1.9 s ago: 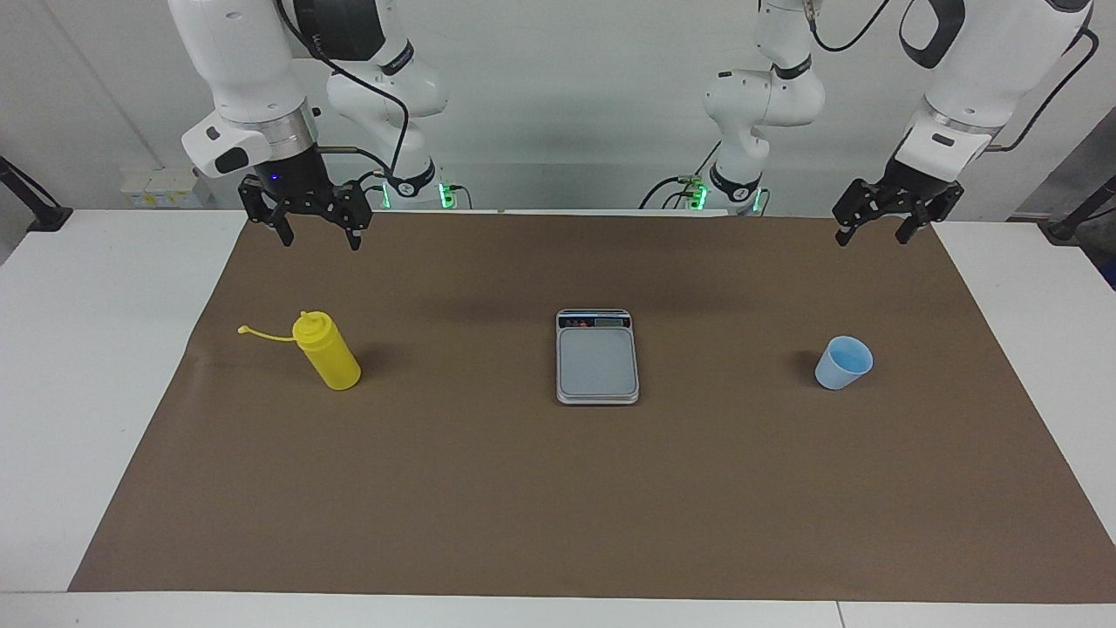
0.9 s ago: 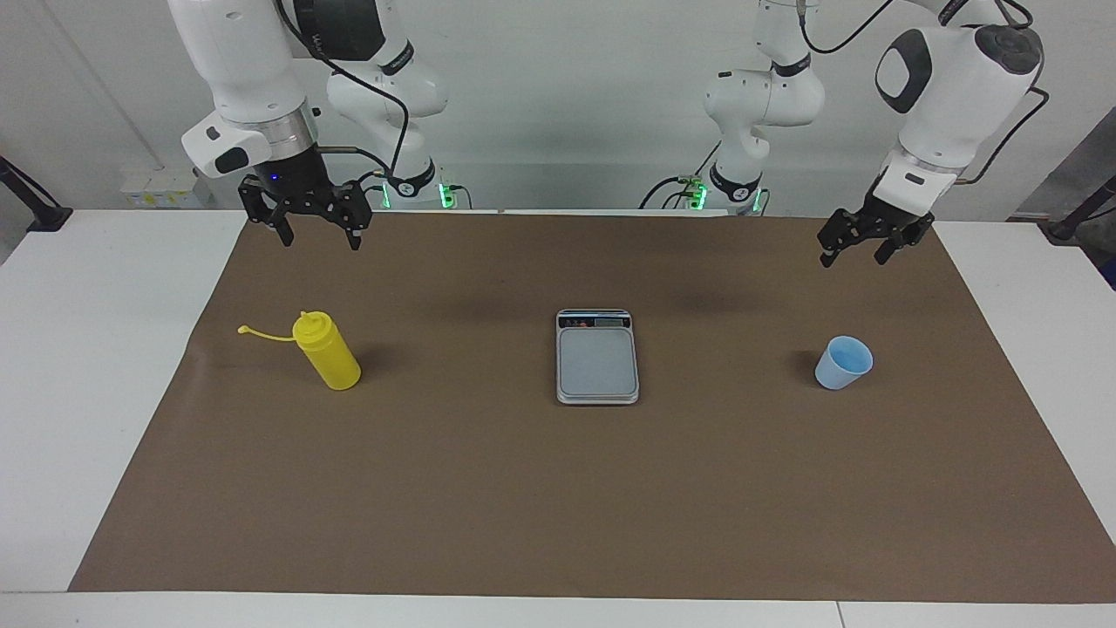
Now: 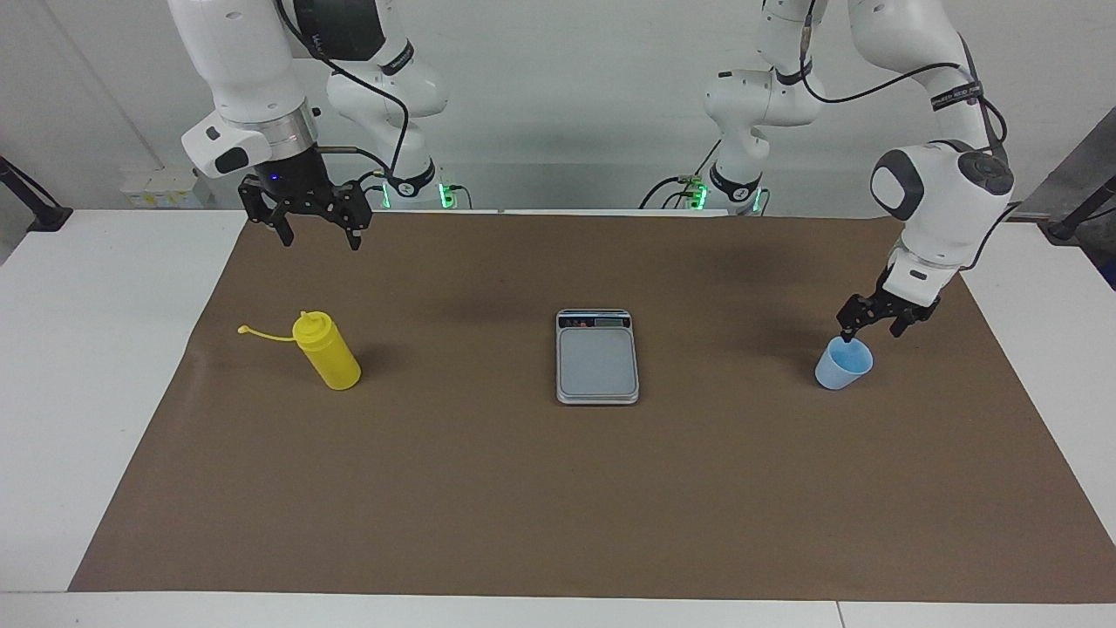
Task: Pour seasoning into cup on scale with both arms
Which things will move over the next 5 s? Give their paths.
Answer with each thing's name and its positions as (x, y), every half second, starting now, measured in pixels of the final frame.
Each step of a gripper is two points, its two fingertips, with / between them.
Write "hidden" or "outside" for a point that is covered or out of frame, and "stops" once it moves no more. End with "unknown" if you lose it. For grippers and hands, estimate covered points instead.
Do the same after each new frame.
blue cup: (844, 361) (844, 361) (842, 363) (835, 354) (837, 354) (820, 360) (758, 354) (697, 346) (658, 345) (633, 354) (616, 358)
robot's left gripper: (849, 339)/(894, 333) (838, 348)/(882, 342) (837, 350)/(879, 344) (849, 354)/(864, 352) (855, 354)/(857, 354) (844, 359)/(846, 358) (772, 353)/(774, 352) (700, 336)/(702, 335) (666, 338)/(668, 336) (637, 349)/(638, 348) (626, 346)/(627, 344)
robot's right gripper: (291, 241)/(354, 245) (291, 241)/(354, 245) (291, 241)/(354, 245) (291, 241)/(354, 245) (291, 241)/(354, 245) (291, 241)/(354, 245) (291, 241)/(354, 245) (291, 241)/(354, 245) (291, 241)/(354, 245) (265, 240)/(326, 247) (266, 242)/(328, 247)

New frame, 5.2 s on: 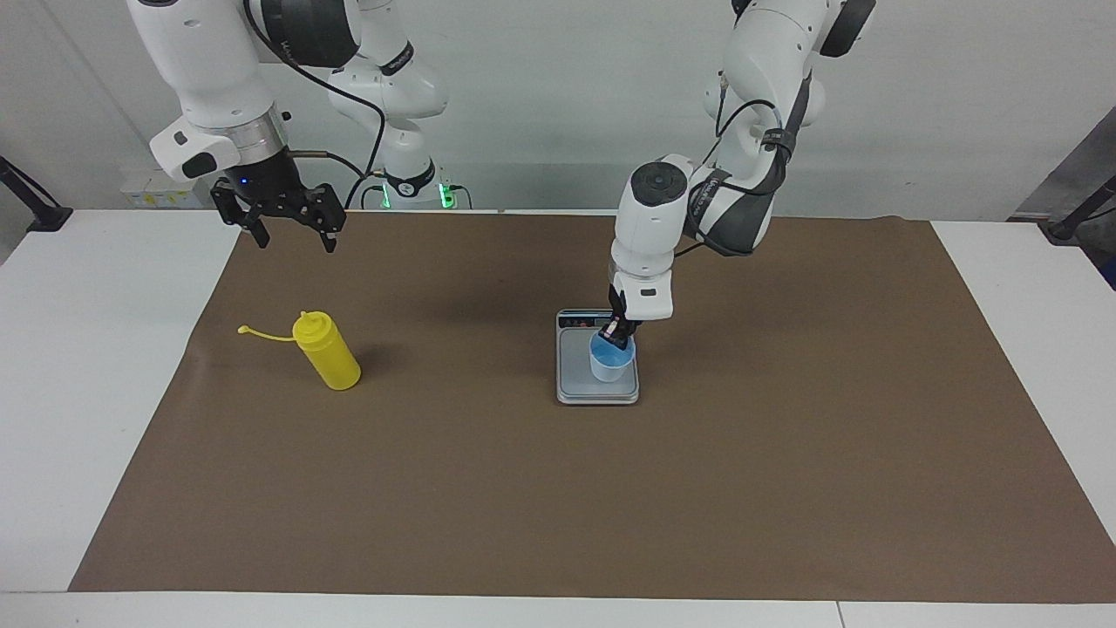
robot's left gripper: (621, 347)/(622, 346) (618, 351)/(619, 350) (613, 357)/(625, 344) (612, 359)/(630, 340) (640, 353)/(658, 330) (730, 342)/(753, 319) (855, 320)/(883, 303) (870, 302)/(903, 296) (852, 311)/(884, 305) (848, 293)/(889, 289) (845, 275)/(894, 271)
robot's right gripper: (267, 243)/(329, 247) (268, 244)/(330, 248) (269, 244)/(331, 248) (270, 244)/(332, 248) (271, 246)/(334, 248) (275, 256)/(337, 250) (258, 274)/(315, 257) (249, 293)/(301, 268) (257, 316)/(301, 285) (272, 343)/(310, 308) (302, 357)/(334, 319)

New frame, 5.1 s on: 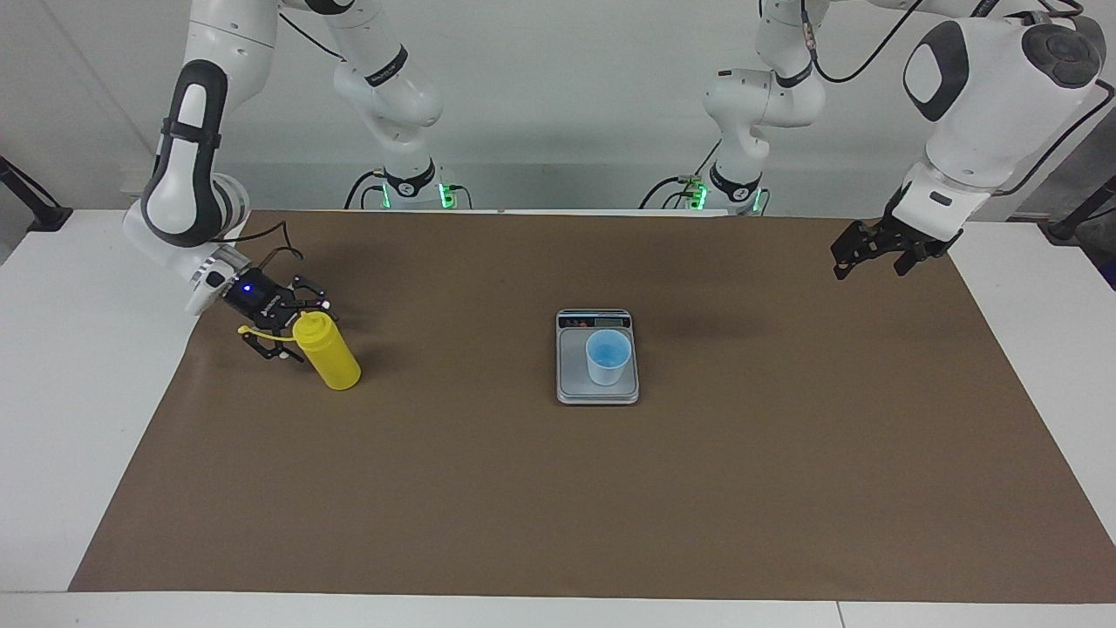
yellow squeeze bottle: (326, 351) (326, 351) (326, 351) (324, 353) (332, 356) (361, 356) (414, 354) (460, 348) (485, 348) (499, 356) (517, 362)
robot's right gripper: (305, 360)/(337, 322) (317, 372)/(347, 332) (320, 374)/(350, 334) (323, 373)/(345, 344) (330, 376)/(348, 352) (362, 376)/(379, 351) (413, 375)/(427, 349) (456, 368)/(467, 343) (481, 366)/(489, 343) (495, 373)/(499, 351) (516, 380)/(518, 361)

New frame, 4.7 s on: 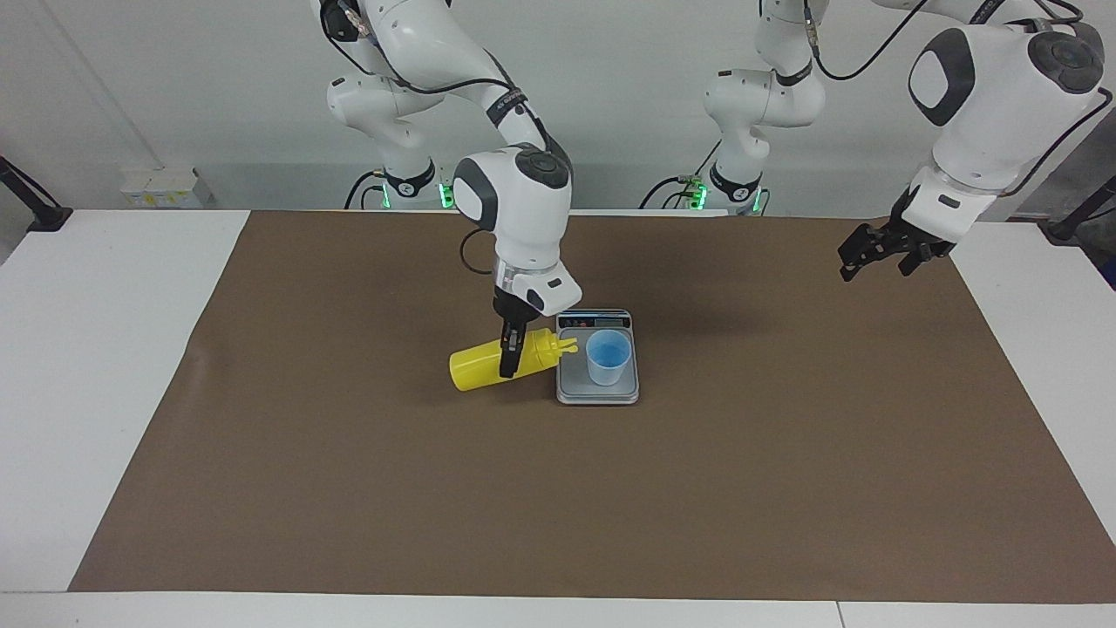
yellow squeeze bottle: (507, 359) (522, 364) (530, 362) (535, 358) (535, 351) (539, 349) (535, 343) (525, 336) (510, 341) (476, 350) (419, 361)
robot's right gripper: (506, 377)/(508, 355) (521, 382)/(522, 363) (532, 376)/(529, 361) (537, 373)/(530, 363) (537, 362)/(529, 357) (543, 359)/(533, 355) (539, 354)/(532, 350) (520, 346)/(524, 338) (502, 353)/(519, 339) (467, 370)/(490, 351) (410, 383)/(434, 359)

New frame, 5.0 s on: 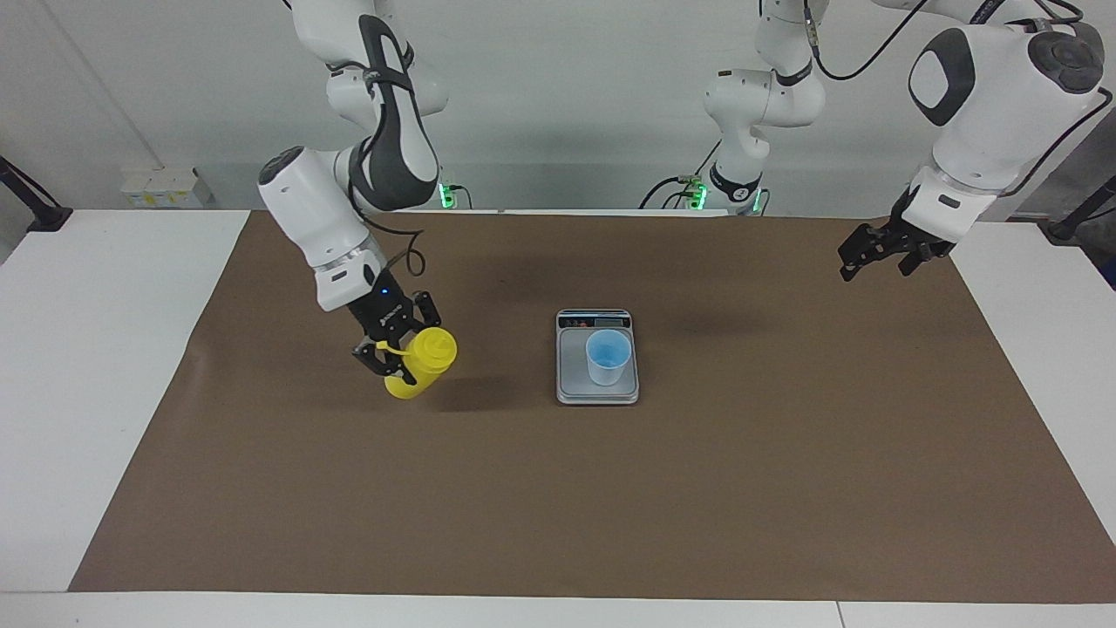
yellow squeeze bottle: (420, 361) (367, 360) (338, 362) (328, 363) stops
robot's right gripper: (412, 383)/(435, 359) (357, 380)/(380, 355) (331, 380)/(354, 355) (312, 382)/(344, 348) (295, 377)/(331, 340) (260, 364)/(297, 328) (236, 330)/(280, 296) (252, 292)/(303, 268) (277, 267)/(335, 257) (269, 256)/(334, 258) (265, 239)/(331, 244)

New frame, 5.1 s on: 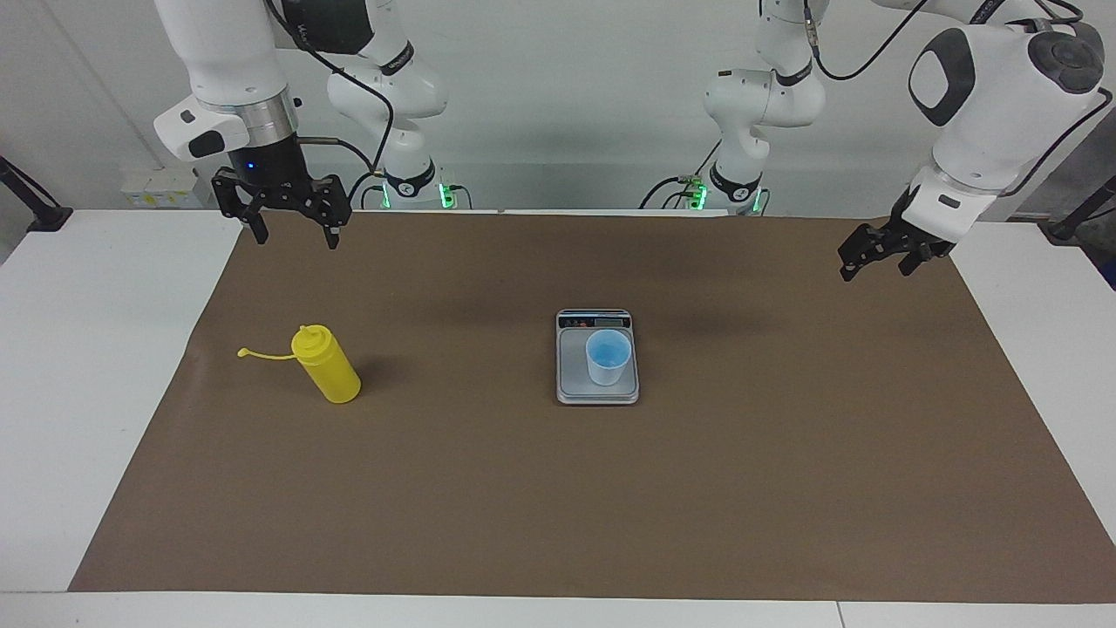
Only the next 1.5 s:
robot's right gripper: (265, 239)/(331, 244) (270, 236)/(335, 242) (281, 241)/(344, 246) (289, 243)/(351, 247)

